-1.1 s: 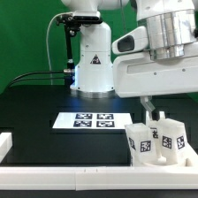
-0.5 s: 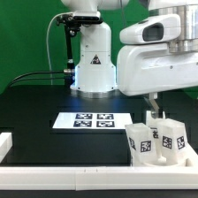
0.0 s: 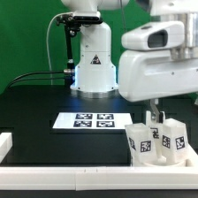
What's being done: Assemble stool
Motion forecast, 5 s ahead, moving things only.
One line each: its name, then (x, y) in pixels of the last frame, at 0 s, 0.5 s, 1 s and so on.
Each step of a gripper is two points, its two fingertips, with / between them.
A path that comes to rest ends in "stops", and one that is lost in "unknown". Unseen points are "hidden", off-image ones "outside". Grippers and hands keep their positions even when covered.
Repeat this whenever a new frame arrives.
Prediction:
white stool leg with tags: (175, 142) (175, 142) (176, 142) (178, 142) (179, 143) (180, 144) stops
gripper: (161, 121)/(193, 115) (166, 135)/(196, 129) (167, 137)/(193, 133) (170, 135)/(189, 135) (169, 134)/(187, 137) (172, 132)/(183, 137) (181, 132)/(180, 139) (183, 133)/(178, 139) (184, 134)/(177, 139) (187, 132)/(175, 142) (193, 115)/(184, 124)

